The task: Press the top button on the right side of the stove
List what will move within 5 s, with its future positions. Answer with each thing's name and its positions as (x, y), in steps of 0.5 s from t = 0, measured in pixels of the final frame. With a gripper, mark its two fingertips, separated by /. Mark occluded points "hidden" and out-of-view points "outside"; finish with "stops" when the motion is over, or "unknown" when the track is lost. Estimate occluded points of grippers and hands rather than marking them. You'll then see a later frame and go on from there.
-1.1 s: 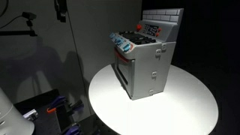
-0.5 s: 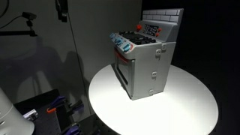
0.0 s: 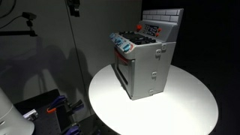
black robot gripper: (77, 16)/(73, 15) (94, 10)/(90, 11) (111, 5)/(106, 7) (124, 5)/(120, 9) (139, 7)/(133, 11) (144, 10)/(138, 14) (146, 12)/(140, 15) (153, 16)/(147, 18) (157, 20)/(151, 21) (160, 23)/(154, 25) (163, 27)/(157, 28)

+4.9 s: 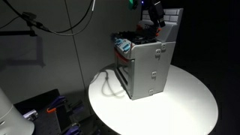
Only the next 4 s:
black robot gripper: (163, 27)/(157, 28) (163, 28)/(157, 29) (163, 29)/(157, 31) (164, 30)/(158, 32) (164, 31)/(158, 32) (161, 28)/(156, 29) (151, 25)/(146, 26) (137, 23)/(132, 23) (123, 20)/(118, 20)

